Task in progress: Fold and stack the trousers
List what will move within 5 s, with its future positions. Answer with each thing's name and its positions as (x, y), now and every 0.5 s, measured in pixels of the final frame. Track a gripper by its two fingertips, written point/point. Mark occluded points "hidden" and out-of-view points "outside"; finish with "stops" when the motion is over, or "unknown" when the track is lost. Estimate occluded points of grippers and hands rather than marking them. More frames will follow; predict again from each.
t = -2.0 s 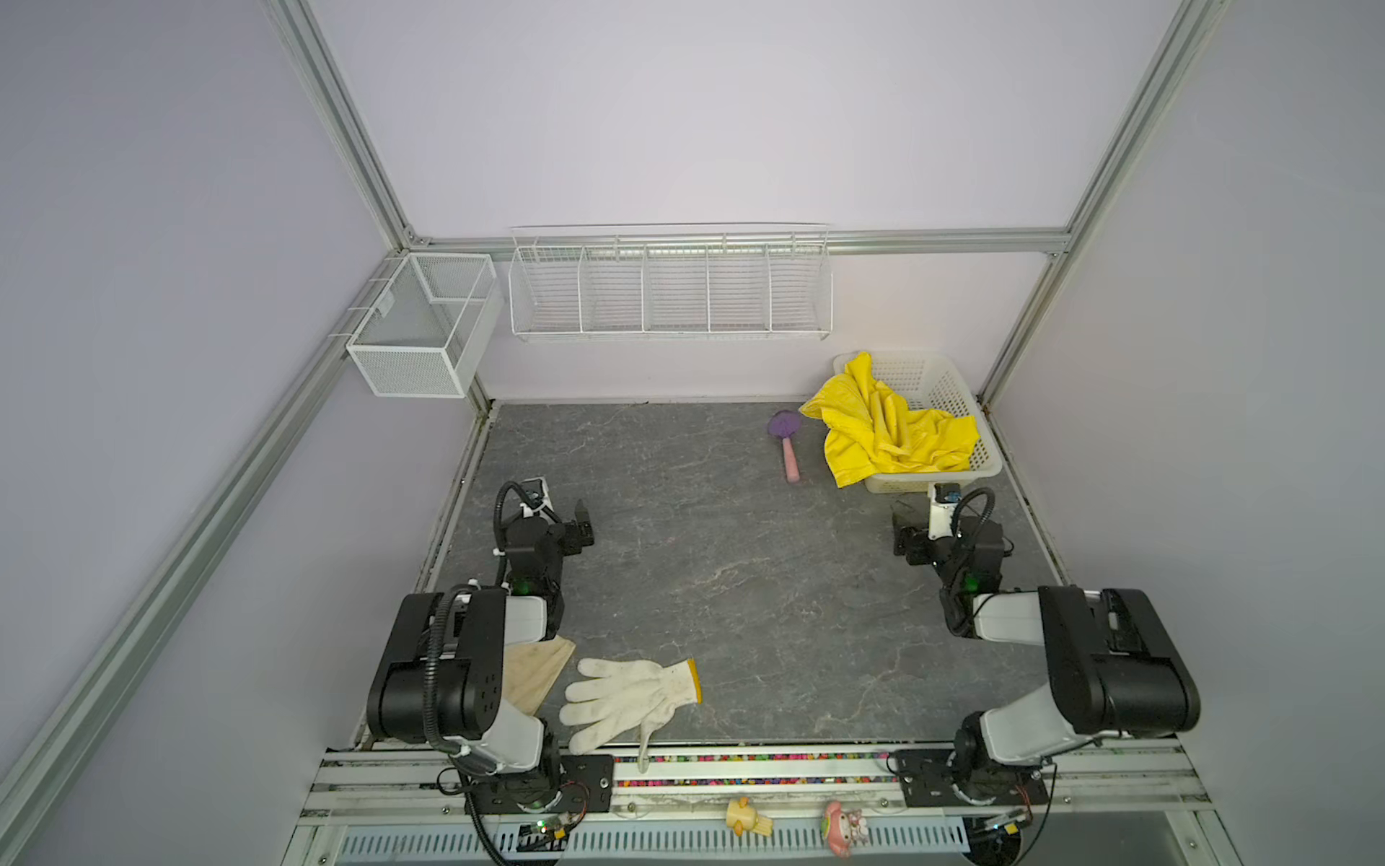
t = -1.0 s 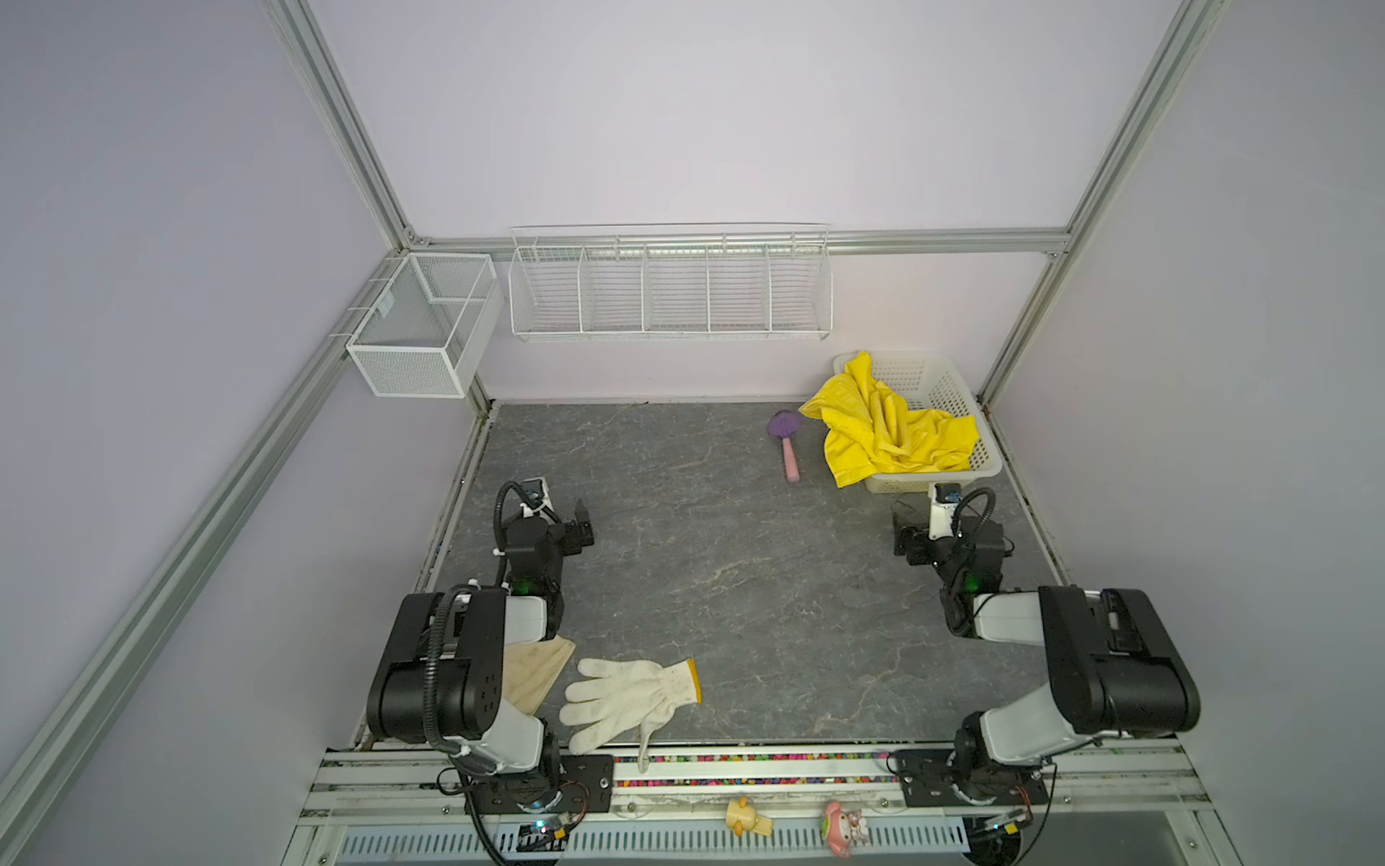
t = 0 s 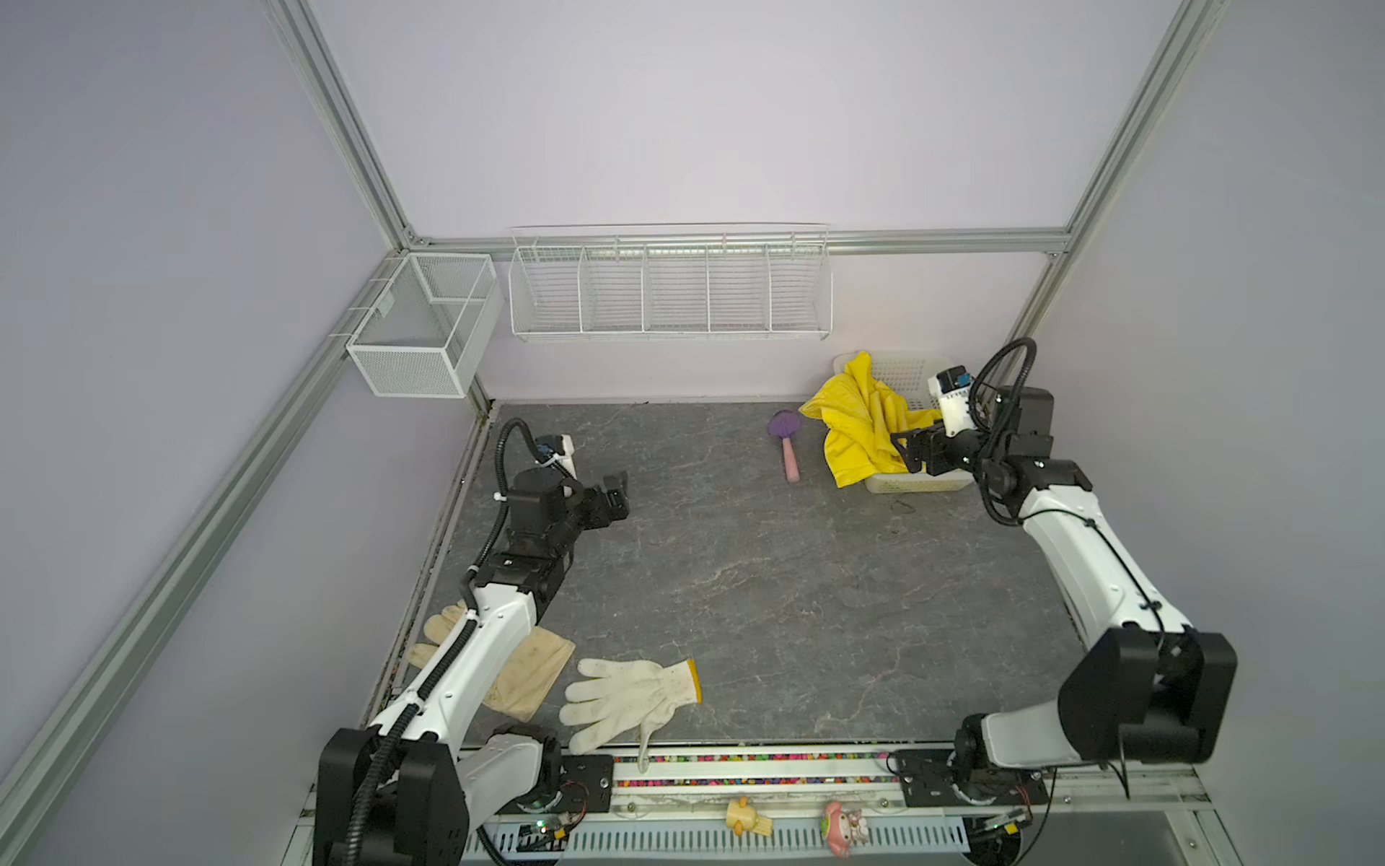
yellow trousers: (883, 427) (883, 427) (879, 427) (881, 411) (884, 394) (889, 368) (814, 357) (747, 452) (773, 557) stops
robot's left gripper: (570, 484)/(621, 475) (615, 495)/(659, 485) (627, 485)/(669, 476) (629, 488)/(671, 479) (629, 488)/(672, 479) (628, 488)/(671, 478) (625, 487)/(668, 477) (593, 481)/(639, 469) (601, 518)/(649, 508) (641, 560)/(687, 552) (680, 588)/(720, 580)
robot's right gripper: (892, 437)/(933, 425) (883, 465)/(915, 451) (873, 464)/(903, 452) (872, 447)/(888, 441) (905, 389)/(913, 387) (922, 313)/(930, 309) (850, 300)/(859, 291) (790, 378)/(797, 368) (797, 525)/(814, 516) (847, 560)/(884, 542) (814, 612)/(827, 553)

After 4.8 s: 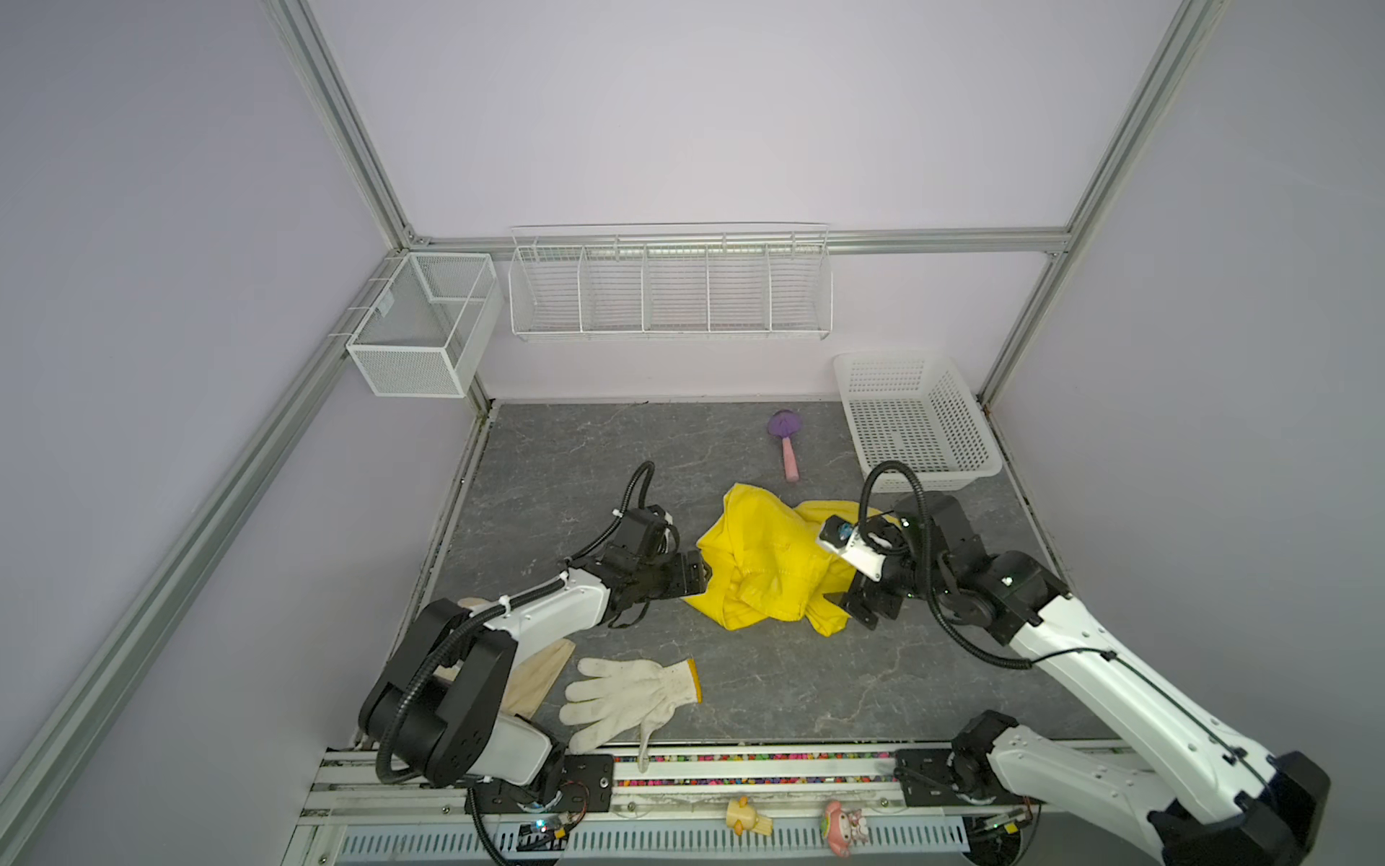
yellow trousers: (775, 561) (765, 553) (755, 546) (753, 534) (761, 540) (762, 564) stops
robot's left gripper: (667, 580)/(708, 573) (693, 577)/(721, 570) (693, 559)/(695, 558) (538, 484)/(541, 484) (576, 495)/(578, 495) (592, 504)/(596, 503) (561, 512)/(607, 502) (607, 585)/(654, 575) (637, 537)/(680, 536) (665, 529)/(690, 544) (669, 539)/(679, 548)
robot's right gripper: (828, 594)/(852, 541) (790, 600)/(794, 544) (786, 541)/(788, 535) (757, 471)/(761, 467) (862, 539)/(867, 541) (918, 548)/(961, 562) (843, 556)/(886, 542) (809, 589)/(837, 553) (828, 583)/(834, 575) (842, 577)/(843, 576) (816, 579)/(846, 563)

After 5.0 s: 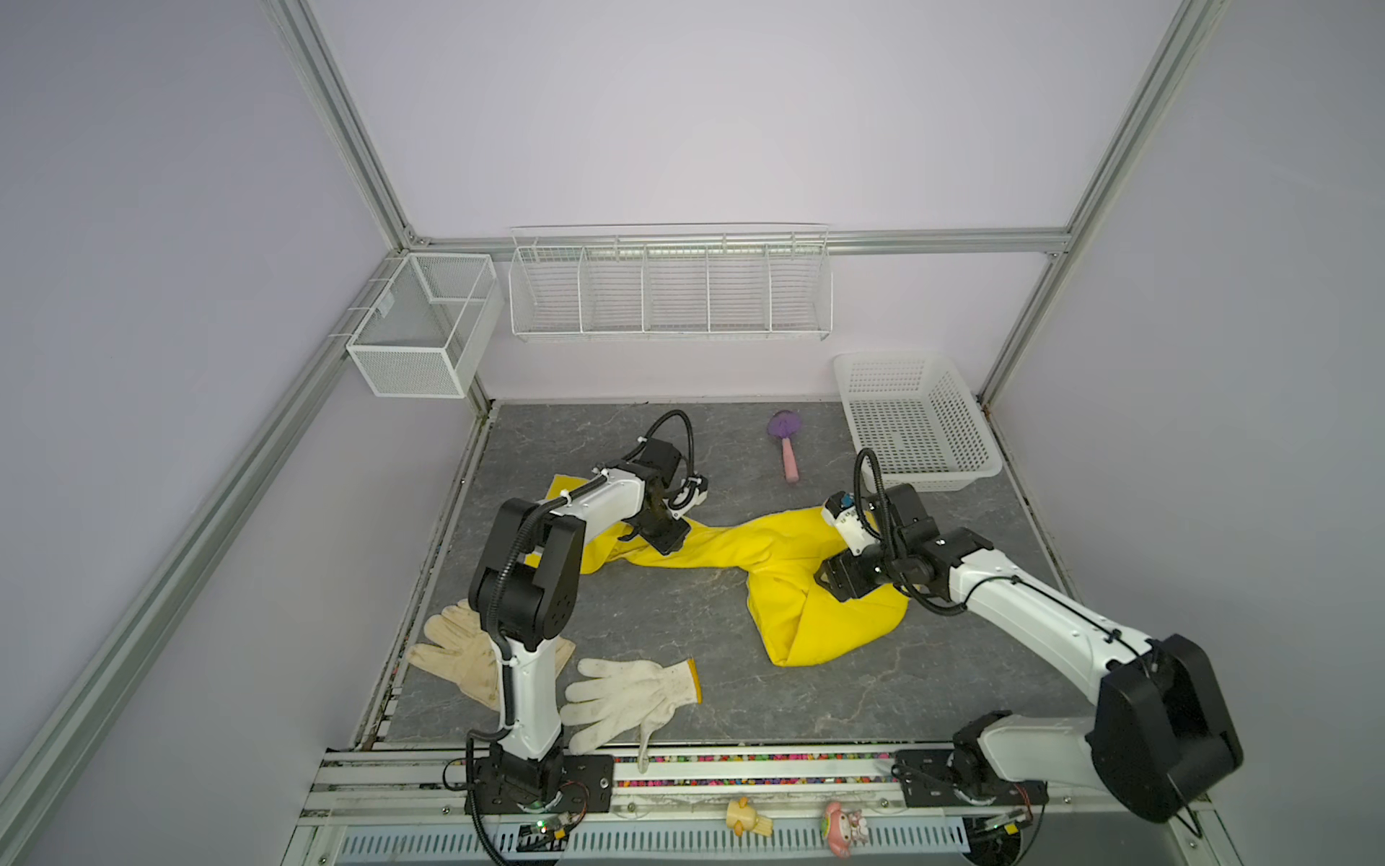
robot's left gripper: (669, 539)/(679, 548) (676, 532)/(676, 532) (674, 509)/(675, 510) (670, 505)/(671, 506) (612, 473)/(613, 474) (573, 420)/(574, 420) (652, 477)/(653, 477) (648, 463)/(658, 465) (622, 467)/(655, 466) (648, 558)/(681, 544) (679, 558)/(700, 546)
robot's right gripper: (816, 579)/(846, 563) (820, 552)/(861, 555) (813, 550)/(850, 555) (833, 559)/(842, 560) (852, 516)/(854, 516) (927, 537)/(930, 538) (966, 625)/(992, 642) (912, 556)/(973, 568) (852, 545)/(901, 551) (832, 549)/(873, 552) (843, 550)/(850, 550)

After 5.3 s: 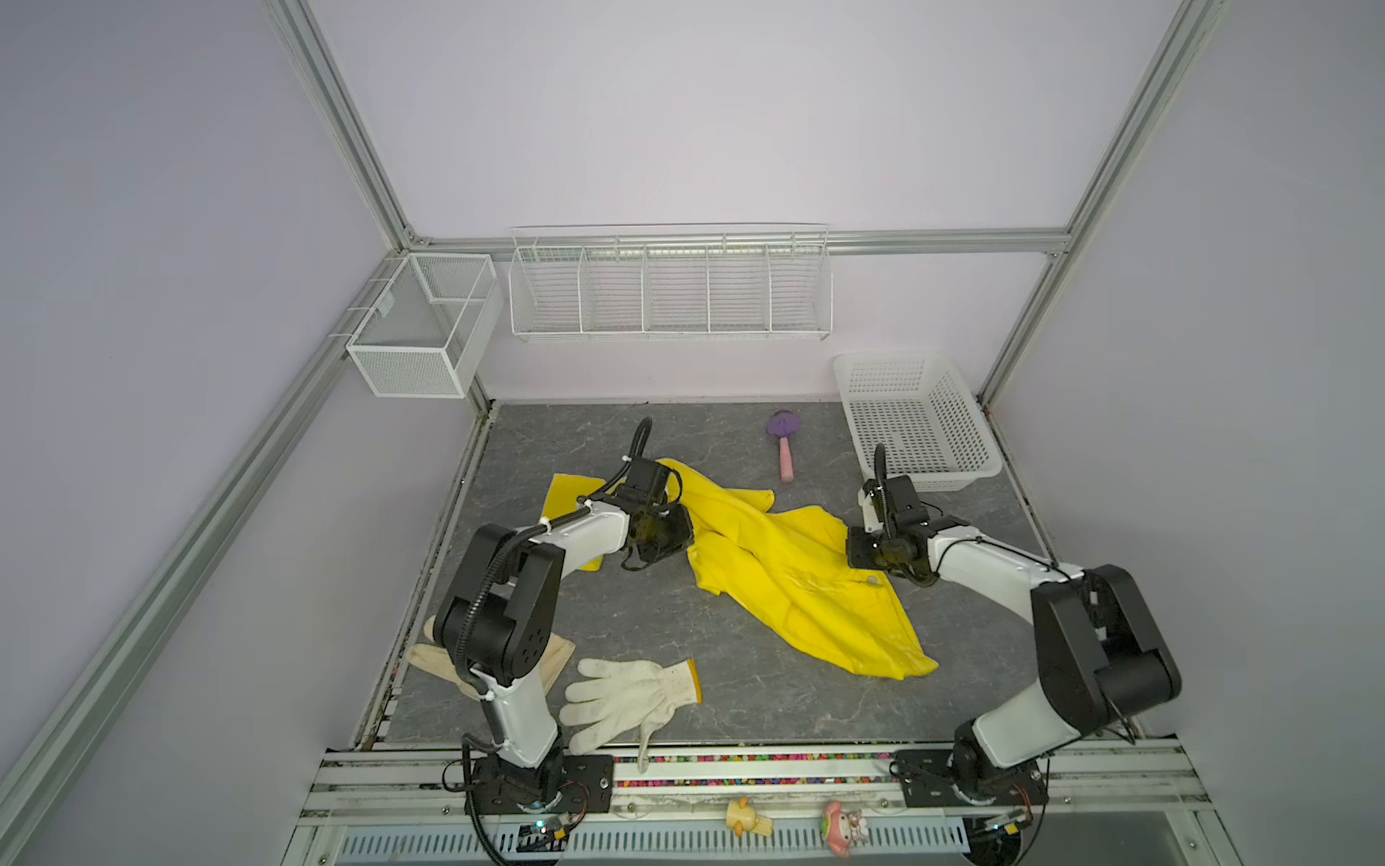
yellow trousers: (760, 567) (773, 539) (822, 572) (827, 582) (819, 585) (811, 587) (804, 591) (797, 596) (791, 597) stops
robot's left gripper: (689, 542)/(690, 542) (626, 493)/(627, 493) (650, 559)/(651, 559) (624, 568)/(648, 568) (614, 536)/(649, 534) (606, 536)/(635, 524) (628, 511)/(629, 511) (591, 519)/(592, 518) (687, 600)/(701, 599) (600, 554)/(631, 545) (555, 619)/(585, 606)
robot's right gripper: (850, 552)/(856, 552) (889, 501)/(896, 501) (960, 537)/(970, 539) (956, 544)/(983, 547) (905, 537)/(949, 545) (864, 599)/(908, 615) (874, 608)/(919, 629) (876, 601)/(922, 622) (906, 606)/(955, 633) stops

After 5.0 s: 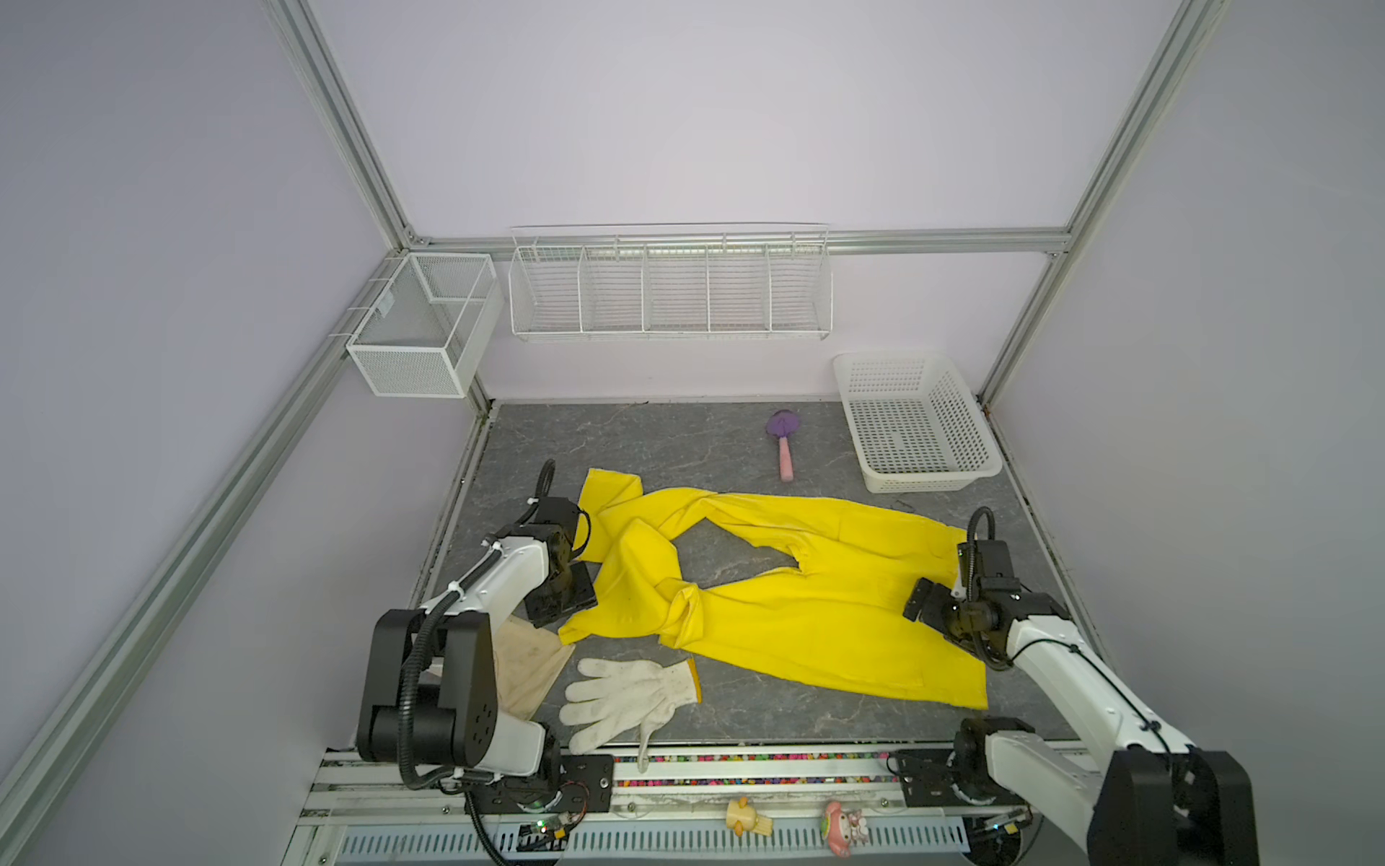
yellow trousers: (786, 595) (786, 595) (762, 593) (755, 595) (747, 595) (747, 595) (753, 591) (775, 598) stops
robot's left gripper: (555, 619)/(585, 607) (579, 603)/(580, 603) (486, 509)/(487, 509) (451, 543)/(453, 543) (446, 552)/(479, 549) (550, 544)/(584, 532) (599, 555)/(632, 543) (600, 544)/(632, 530) (602, 518)/(630, 506) (610, 516)/(618, 514) (552, 504)/(553, 504)
robot's right gripper: (908, 606)/(956, 633) (907, 606)/(955, 634) (907, 609)/(956, 637) (911, 609)/(960, 638) (922, 592)/(972, 621) (911, 596)/(958, 624) (932, 590)/(969, 619) (980, 590)/(1015, 623) (938, 555)/(978, 584) (889, 560)/(932, 583) (898, 588)/(945, 613)

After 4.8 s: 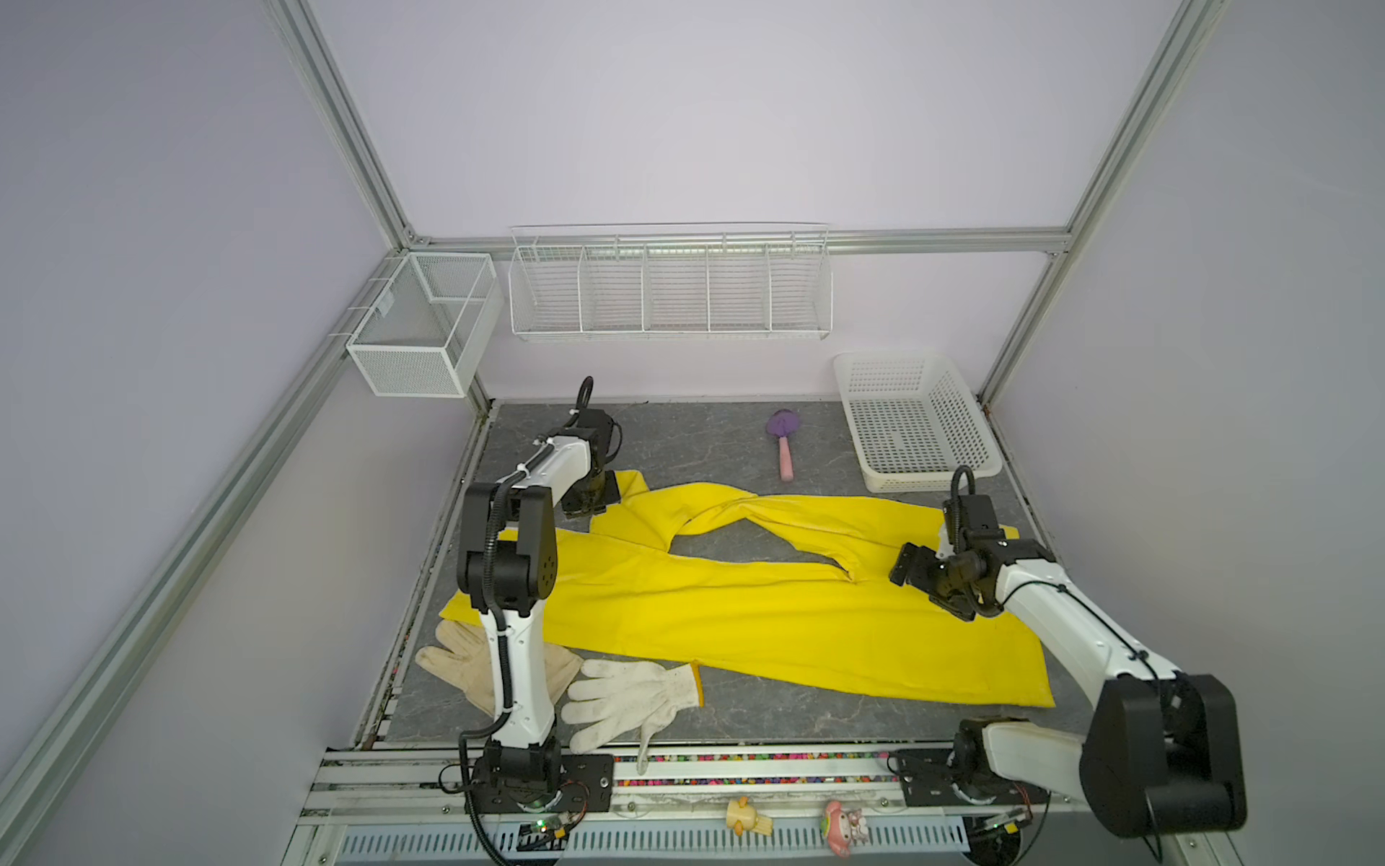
robot's left gripper: (593, 513)/(595, 513) (509, 487)/(510, 487) (522, 479)/(524, 479) (515, 513)/(552, 509) (531, 542)/(564, 528) (526, 528)/(556, 512) (534, 519)/(545, 514) (533, 507)/(534, 507) (556, 495)/(556, 494) (563, 488)/(564, 488) (564, 459)/(566, 457)
robot's right gripper: (892, 575)/(937, 600) (918, 597)/(965, 624) (911, 578)/(958, 599) (848, 560)/(893, 554) (783, 563)/(820, 534) (773, 570)/(809, 538) stops

